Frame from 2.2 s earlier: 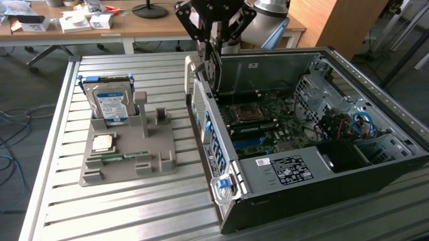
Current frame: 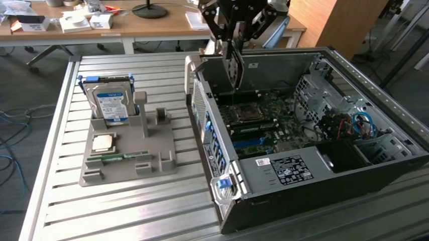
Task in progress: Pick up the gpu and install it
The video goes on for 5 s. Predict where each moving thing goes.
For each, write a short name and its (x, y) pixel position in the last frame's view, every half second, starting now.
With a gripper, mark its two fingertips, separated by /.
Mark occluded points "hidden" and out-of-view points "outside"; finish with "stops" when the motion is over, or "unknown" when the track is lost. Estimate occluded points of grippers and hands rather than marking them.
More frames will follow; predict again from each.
graphics card with fan: (231, 59) (237, 58) (243, 58) (249, 57) (255, 57) (261, 56) (267, 55) (273, 55) (279, 54) (285, 54) (292, 53)
black two-finger gripper: (227, 58)/(235, 57) (234, 57)/(241, 57) (240, 57)/(247, 56) (246, 56)/(253, 56) (252, 56)/(259, 55) (258, 56)/(266, 55) (265, 55)/(272, 55) (271, 55)/(278, 55) (277, 55)/(284, 54) (283, 55)/(290, 54) (290, 54)/(296, 54)

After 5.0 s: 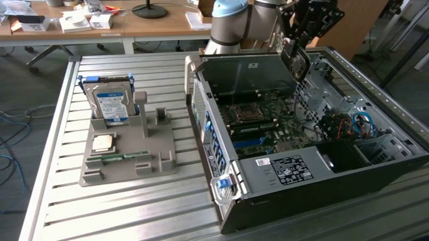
graphics card with fan: (292, 53) (296, 53) (301, 52) (305, 52) stops
black two-finger gripper: (290, 54)/(296, 54) (295, 54)/(301, 53) (300, 54)/(306, 53) (304, 54)/(310, 52) stops

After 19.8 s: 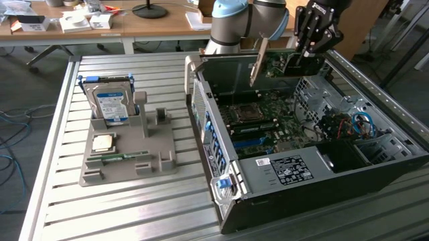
graphics card with fan: (290, 64) (290, 65) (289, 66) (288, 66) (288, 67) (287, 68) (285, 69) (285, 69) stops
black two-finger gripper: (302, 64)/(300, 60) (301, 64)/(300, 61) (300, 64)/(299, 61) (300, 65)/(298, 61) (299, 66)/(298, 62) (298, 66)/(297, 63) (297, 67)/(295, 64) (296, 68)/(295, 65) stops

